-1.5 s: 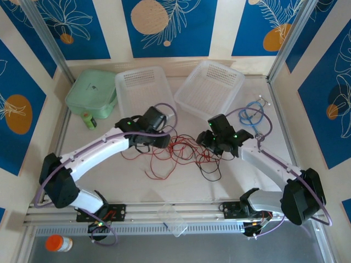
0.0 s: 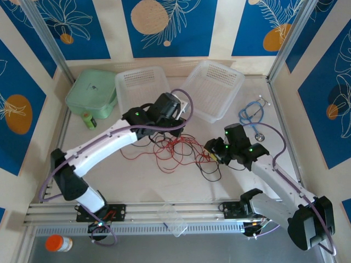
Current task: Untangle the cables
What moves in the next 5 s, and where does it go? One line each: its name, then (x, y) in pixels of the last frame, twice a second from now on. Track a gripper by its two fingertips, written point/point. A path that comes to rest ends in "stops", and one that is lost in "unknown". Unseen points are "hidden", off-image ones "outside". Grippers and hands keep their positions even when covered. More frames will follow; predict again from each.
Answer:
short red cable: (179, 146) (176, 140) (173, 135) (169, 127) (160, 109) (147, 102) (149, 104) (151, 103) (158, 105) (171, 115) (173, 119)
robot's left gripper: (183, 125)/(183, 125) (175, 116)/(175, 116) (173, 107)/(173, 107) (169, 94)/(169, 94) (147, 71)/(148, 71) (110, 58)/(110, 58) (126, 65)/(127, 65) (127, 65)/(128, 65) (125, 67)/(125, 68) (166, 106)/(167, 106) (175, 112)/(175, 112)
robot's right gripper: (206, 148)/(212, 154) (192, 137)/(199, 141) (177, 145)/(187, 150) (182, 146)/(182, 146) (187, 152)/(187, 152) (190, 151)/(190, 151) (181, 144)/(198, 142) (181, 144)/(198, 136) (188, 126)/(188, 126) (190, 105)/(190, 105) (186, 110)/(187, 110)

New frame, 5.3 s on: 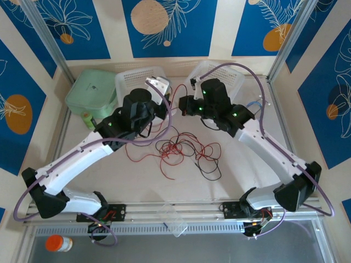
short red cable: (167, 112) (154, 95) (147, 100) (148, 103) (147, 105) (147, 103) stops
robot's left gripper: (165, 91)/(166, 91) (146, 70)/(147, 71) (143, 87)/(148, 87) (131, 82)/(143, 83) (118, 82)/(132, 83) (110, 76)/(126, 76) (101, 96)/(120, 94) (137, 132)/(155, 135) (166, 146)/(177, 149) (173, 141)/(180, 144) (175, 143)/(176, 143)
robot's right gripper: (181, 102)/(181, 102) (163, 85)/(163, 85) (156, 96)/(159, 96) (152, 95)/(160, 95) (149, 103)/(158, 104) (147, 98)/(160, 99) (169, 109)/(182, 108) (199, 148)/(209, 149) (203, 148)/(210, 150) (203, 146)/(209, 148) (202, 145)/(208, 147)

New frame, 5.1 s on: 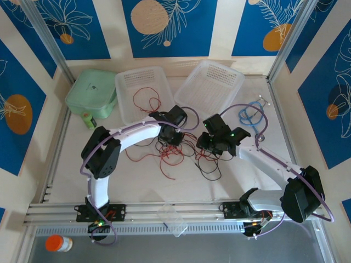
long red cable: (167, 148) (171, 141) (173, 140) (175, 138) (184, 146) (184, 146) (184, 146) (185, 143) (186, 140) (187, 137) (187, 135)
red cable: (181, 155) (177, 150) (177, 147) (177, 147) (180, 152) stops
robot's left gripper: (176, 142)/(176, 142) (176, 125)/(176, 125) (176, 121)/(176, 121) (172, 110)/(172, 110) (162, 89)/(163, 89) (166, 99)/(167, 100) (164, 107)/(166, 108) (162, 113)/(167, 116) (173, 121)/(187, 135) (186, 130)/(196, 147) (189, 123)/(199, 142)
robot's right gripper: (201, 144)/(207, 146) (191, 146)/(196, 149) (190, 143)/(198, 146) (201, 150)/(201, 150) (212, 151)/(217, 154) (204, 137)/(213, 143) (194, 145)/(202, 148) (196, 139)/(196, 139) (205, 118)/(205, 118) (202, 118)/(202, 118) (200, 116)/(200, 116)

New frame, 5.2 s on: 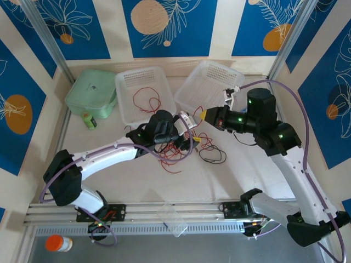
long red cable: (186, 134) (188, 135) (189, 130) (184, 125) (182, 122) (183, 116) (184, 115) (184, 111) (183, 111) (181, 110) (177, 108)
robot's left gripper: (191, 123)/(199, 138) (194, 123)/(197, 127) (193, 115)/(193, 115) (186, 106)/(186, 106) (181, 104)/(181, 105) (180, 96)/(180, 96) (181, 96)/(181, 96) (180, 93)/(180, 93) (179, 93)/(180, 93) (176, 91)/(177, 92) (169, 89)/(169, 89)
robot's right gripper: (202, 115)/(202, 115) (206, 117)/(206, 117) (210, 125)/(210, 125) (201, 129)/(211, 135) (197, 123)/(208, 132) (201, 126)/(210, 133) (206, 120)/(214, 129) (205, 123)/(210, 134) (193, 124)/(196, 134) (195, 125)/(195, 126) (212, 128)/(213, 128)

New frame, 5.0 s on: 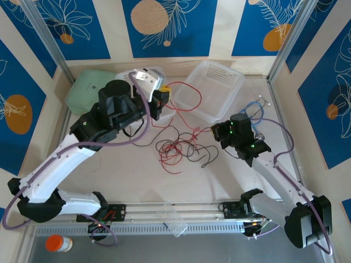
long red cable: (177, 108) (150, 93) (144, 77) (144, 66) (141, 58) (137, 50) (146, 92) (151, 105) (148, 100) (149, 96) (150, 91)
red cable: (180, 150) (187, 152) (190, 153) stops
robot's left gripper: (168, 88)/(169, 89) (132, 70)/(132, 71) (125, 50)/(126, 50) (121, 30)/(122, 30) (123, 19)/(124, 20) (115, 16)/(116, 16) (130, 67)/(130, 67) (134, 80)/(135, 80) (133, 77)/(133, 77) (128, 75)/(129, 75) (140, 73)/(141, 73)
robot's right gripper: (213, 128)/(213, 128) (232, 147)/(232, 147) (232, 150)/(234, 153) (228, 148)/(233, 156) (232, 152)/(238, 160) (219, 145)/(229, 153) (208, 146)/(219, 152) (170, 144)/(184, 142) (155, 135)/(165, 132) (161, 120)/(161, 120) (154, 91)/(154, 91)

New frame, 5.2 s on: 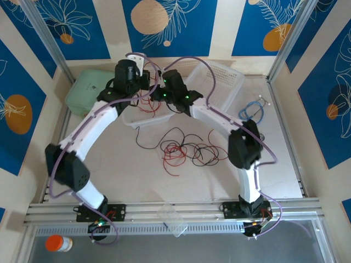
long red cable: (151, 89) (149, 92) (151, 93) (154, 96) (155, 98) stops
robot's left gripper: (143, 71)/(144, 71) (135, 77)/(135, 77) (136, 83)/(137, 83) (137, 83)/(149, 82) (134, 90)/(148, 89) (140, 98)/(144, 98) (133, 99)/(145, 101) (133, 95)/(146, 97) (132, 96)/(145, 99) (131, 90)/(144, 98) (119, 78)/(136, 88)
robot's right gripper: (152, 90)/(152, 90) (150, 104)/(161, 104) (155, 107)/(167, 107) (174, 115)/(187, 115) (185, 132)/(196, 134) (182, 131)/(191, 133) (166, 118)/(177, 116) (153, 105)/(160, 97) (155, 95)/(155, 95) (153, 81)/(153, 81) (154, 92)/(154, 92)

